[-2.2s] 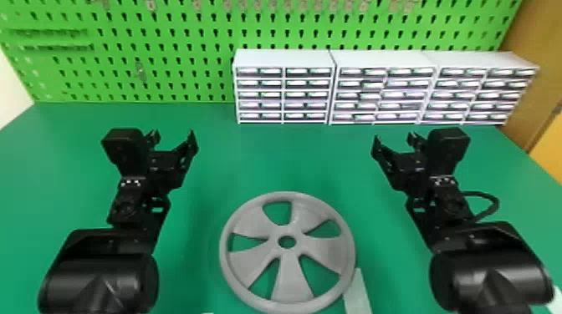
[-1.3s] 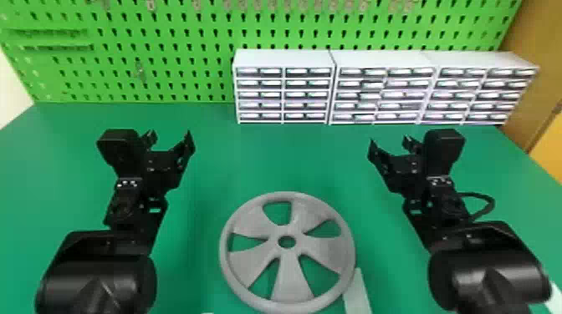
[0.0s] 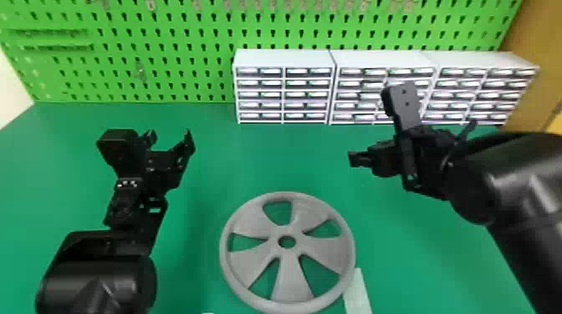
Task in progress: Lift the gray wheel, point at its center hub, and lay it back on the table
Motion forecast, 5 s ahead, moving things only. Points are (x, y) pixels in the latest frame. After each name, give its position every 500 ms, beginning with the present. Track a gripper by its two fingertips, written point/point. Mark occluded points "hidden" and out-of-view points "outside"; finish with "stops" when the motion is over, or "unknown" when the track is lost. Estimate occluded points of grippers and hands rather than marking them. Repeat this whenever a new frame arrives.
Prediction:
robot's right gripper: (351, 153)/(376, 145) (337, 170)/(361, 162) (322, 197)/(343, 185) (324, 212)/(344, 199) (331, 213)/(352, 201) (322, 219)/(342, 208) (320, 221)/(341, 209) (320, 225)/(340, 214) (319, 227)/(340, 214) (322, 227)/(337, 218) (327, 221)/(331, 219)

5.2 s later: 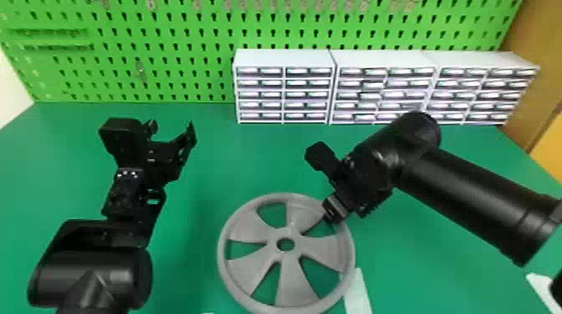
gray five-spoke wheel: (285, 253) (287, 252) (284, 245) (279, 232) (278, 203) (275, 167) (273, 140) (274, 107) (285, 76) (294, 65) (296, 65)
robot's left gripper: (160, 121)/(191, 123) (159, 121)/(191, 123) (159, 122)/(191, 124) (161, 122)/(192, 124) (147, 107)/(182, 108) (143, 95)/(180, 94) (170, 98)/(206, 99) (176, 100)/(213, 101) (176, 101)/(212, 101) (173, 105)/(209, 105) (165, 104)/(200, 104)
robot's right gripper: (327, 220)/(331, 218) (328, 219)/(331, 217) (328, 217)/(332, 214) (323, 204)/(326, 202) (323, 181)/(326, 180) (322, 149)/(326, 148) (319, 129)/(323, 128) (328, 98)/(332, 97) (344, 67)/(350, 67) (356, 57)/(362, 57) (358, 60)/(364, 59)

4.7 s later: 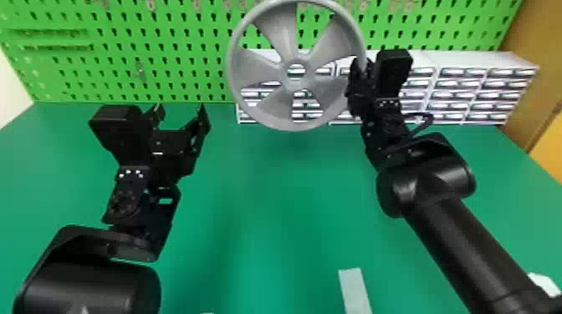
gray five-spoke wheel: (296, 64) (297, 66) (296, 68) (299, 67) (298, 67) (295, 69) (294, 70) (294, 72) (295, 75) (292, 74) (286, 73)
robot's left gripper: (167, 105)/(203, 105) (172, 102)/(194, 102) (181, 103)/(182, 103) (179, 109)/(180, 109) (217, 115)/(218, 115) (250, 120)/(250, 120) (280, 118)/(281, 118) (301, 113)/(302, 113) (295, 106)/(296, 105) (291, 104)/(292, 104) (286, 95)/(287, 95)
robot's right gripper: (358, 57)/(364, 57) (358, 60)/(364, 60) (357, 62)/(363, 61) (360, 60)/(365, 60) (359, 60)/(365, 59) (355, 62)/(360, 62) (356, 62)/(361, 62) (355, 65)/(360, 65) (356, 67)/(361, 67) (353, 68)/(358, 67) (347, 66)/(353, 66)

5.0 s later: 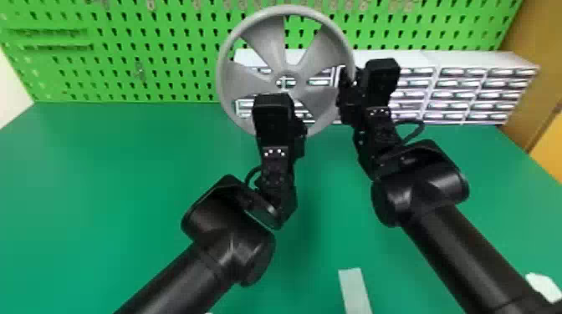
gray five-spoke wheel: (286, 73) (278, 73) (275, 70) (270, 73) (268, 72) (270, 70) stops
robot's left gripper: (286, 95)/(287, 95) (284, 82)/(285, 82) (279, 80)/(279, 80) (275, 80)/(276, 80) stops
robot's right gripper: (347, 66)/(353, 66) (341, 65)/(346, 65) (338, 63)/(343, 62) stops

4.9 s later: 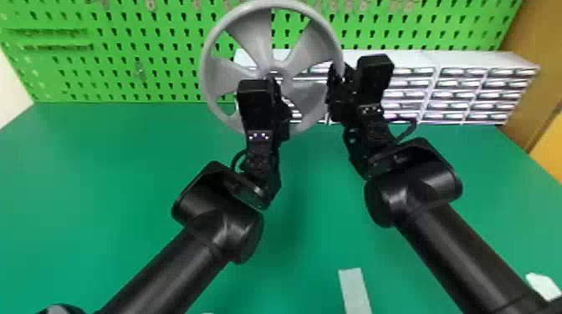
gray five-spoke wheel: (271, 68) (275, 68) (276, 69) (276, 70) (278, 68) (279, 69) (282, 82) (290, 97) (294, 131) (290, 181) (292, 207)
robot's left gripper: (273, 78)/(274, 78) (277, 78)/(278, 78) (263, 87)/(264, 87) (250, 86)/(251, 85) (241, 96)/(242, 96) (235, 100)/(236, 100) stops
robot's right gripper: (336, 62)/(341, 61) (338, 62)/(343, 61) (338, 63)/(344, 63) (338, 63)/(343, 63) (341, 62)/(346, 61) (342, 63)/(347, 62) (341, 75)/(347, 74) (347, 86)/(353, 85) (347, 115)/(352, 113) (339, 163)/(343, 162) (339, 187)/(344, 185)

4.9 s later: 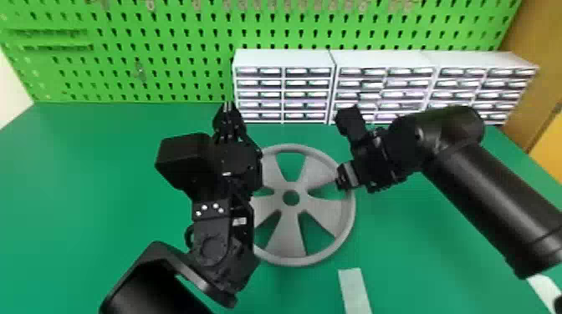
gray five-spoke wheel: (292, 203) (294, 222) (296, 230) stops
robot's left gripper: (232, 102)/(233, 102) (233, 100)/(233, 100) (233, 100)/(234, 100) (233, 100)/(233, 100) (232, 100)/(233, 100) (232, 101)/(232, 100) (220, 103)/(221, 103) (198, 106)/(201, 105) (162, 107)/(189, 104) (140, 115)/(174, 112) (133, 116)/(166, 114)
robot's right gripper: (339, 183)/(343, 182) (342, 201)/(346, 200) (343, 214)/(347, 212) (340, 216)/(351, 212) (331, 216)/(364, 205) (333, 212)/(369, 202) (332, 195)/(366, 190) (329, 159)/(362, 155) (337, 130)/(373, 126) (357, 112)/(398, 108) (365, 108)/(409, 106)

